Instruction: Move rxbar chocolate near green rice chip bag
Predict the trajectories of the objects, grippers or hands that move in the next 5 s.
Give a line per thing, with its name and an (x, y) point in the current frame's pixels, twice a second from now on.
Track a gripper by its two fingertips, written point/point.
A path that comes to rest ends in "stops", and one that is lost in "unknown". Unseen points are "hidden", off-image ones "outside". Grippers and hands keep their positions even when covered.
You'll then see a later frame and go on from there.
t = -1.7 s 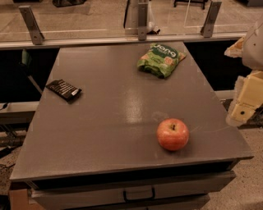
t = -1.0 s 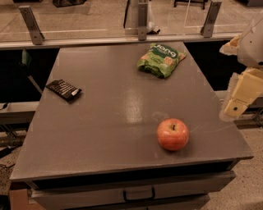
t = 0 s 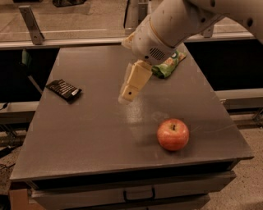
black chocolate rxbar: (64, 90) (64, 90) (64, 90) (64, 90) (64, 90) (63, 91) (62, 93) (60, 95) (69, 84) (82, 73) (92, 73)
robot gripper with yellow fingers: (122, 101)/(123, 43) (119, 100)/(119, 43) (94, 103)/(99, 48) (64, 103)/(74, 56) (51, 104)/(64, 65) (48, 104)/(62, 75) (50, 102)/(59, 84) (51, 98)/(55, 89) (60, 88)/(65, 76) (73, 76)/(77, 64) (83, 76)/(88, 63)

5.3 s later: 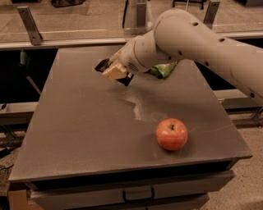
black chocolate rxbar: (114, 72) (150, 70) (174, 73) (187, 78) (187, 79) (187, 81) (183, 82) stops
robot gripper with yellow fingers: (105, 75)/(110, 62) (140, 71)/(147, 57) (164, 74)/(171, 61) (176, 79)/(183, 66) (177, 80)/(183, 68) (176, 82)/(182, 70) (173, 83)/(181, 70) (165, 84)/(185, 53) (174, 84)/(203, 38) (191, 85)/(229, 24) (221, 82)/(261, 10)

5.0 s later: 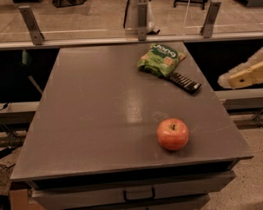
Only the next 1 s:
robot gripper with yellow fingers: (221, 82)/(261, 10) (227, 75)/(261, 6) (236, 62)/(261, 0)

